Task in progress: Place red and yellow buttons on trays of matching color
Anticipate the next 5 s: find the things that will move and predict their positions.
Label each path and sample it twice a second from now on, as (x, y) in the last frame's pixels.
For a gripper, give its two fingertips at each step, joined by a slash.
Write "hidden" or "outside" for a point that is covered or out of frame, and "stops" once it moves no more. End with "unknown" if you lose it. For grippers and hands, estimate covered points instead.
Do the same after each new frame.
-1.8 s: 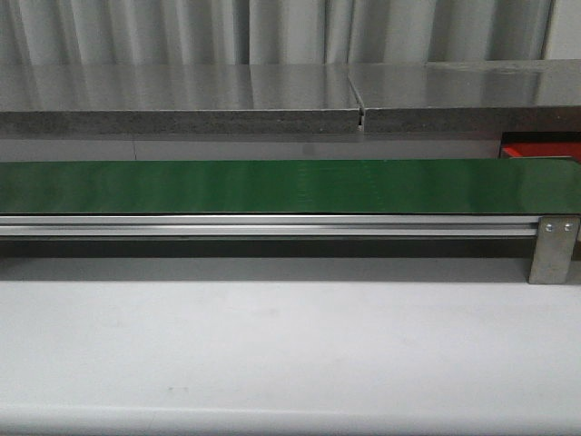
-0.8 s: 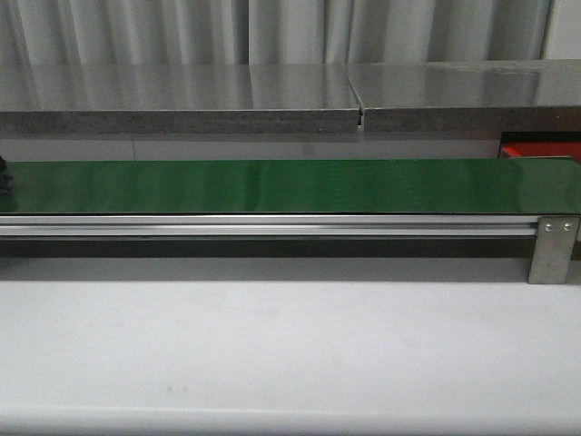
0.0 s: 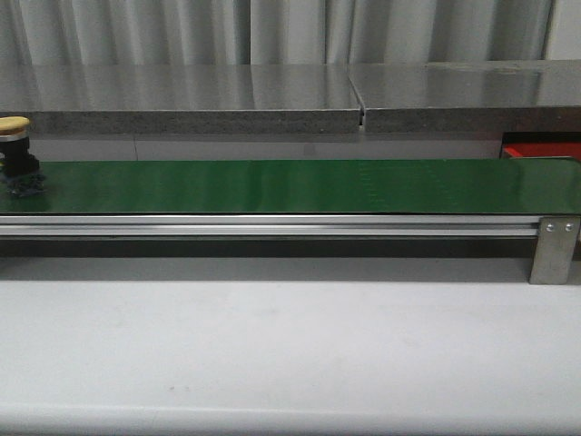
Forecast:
yellow push button: (18, 157) (36, 157) (54, 157) (73, 157) (92, 157) (114, 157) (135, 157) (156, 157) (177, 157) (195, 157) (212, 157)
red push button: hidden hidden hidden hidden hidden hidden hidden hidden (12, 157) (26, 156) (42, 156)

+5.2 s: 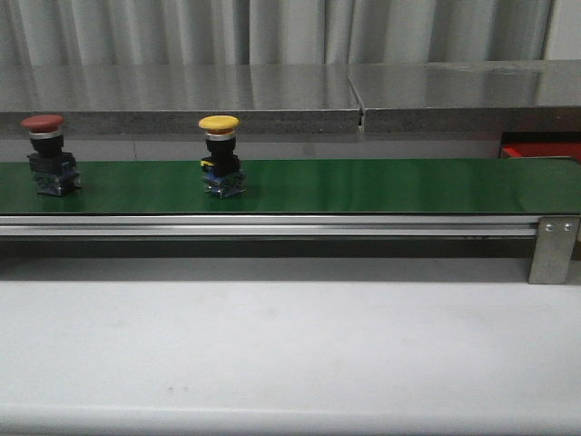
yellow push button: (221, 157) (241, 156) (260, 156) (280, 156) (302, 156) (323, 156) (351, 134) (523, 49) hidden hidden hidden
red push button: (51, 156) (70, 156) (88, 155) (107, 155) (128, 155) (149, 155) (169, 155) (188, 155) (207, 155) (227, 155) (246, 155)
robot's right gripper: outside (354, 80)/(382, 59) (313, 125)/(333, 103) (306, 125)/(326, 104) (302, 143)/(322, 123) (301, 139)/(318, 122) (318, 132)/(329, 120) outside outside outside outside

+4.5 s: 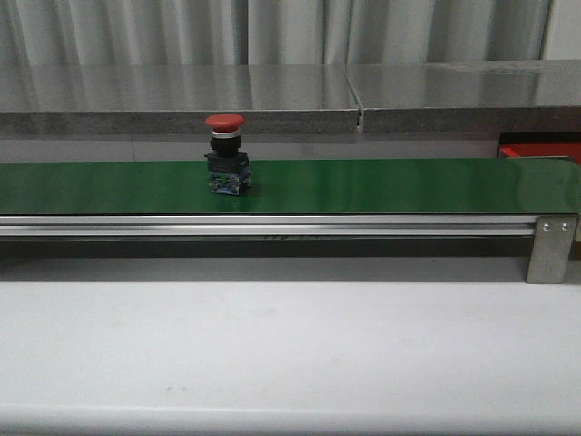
red push button: (227, 155) (246, 155) (265, 155) (285, 154) (305, 154) (325, 154) (343, 154) (364, 154) (385, 153) (438, 81) hidden
robot's right gripper: outside outside outside outside outside outside (450, 85)/(478, 71) (385, 137)/(410, 122) (371, 143)/(392, 130) (405, 83)/(421, 74) outside

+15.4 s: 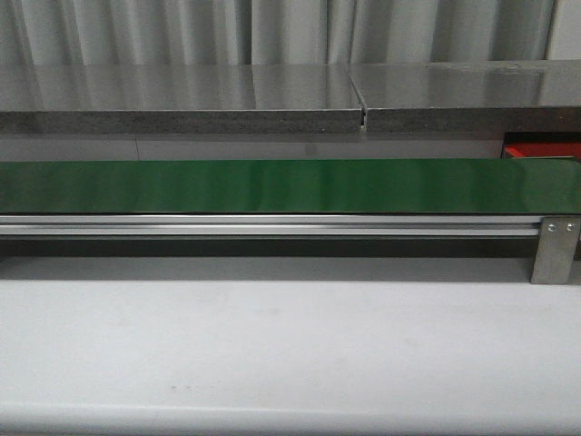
yellow push button: hidden hidden hidden hidden hidden hidden (0, 171) (3, 160) (13, 156) (32, 154) (49, 154)

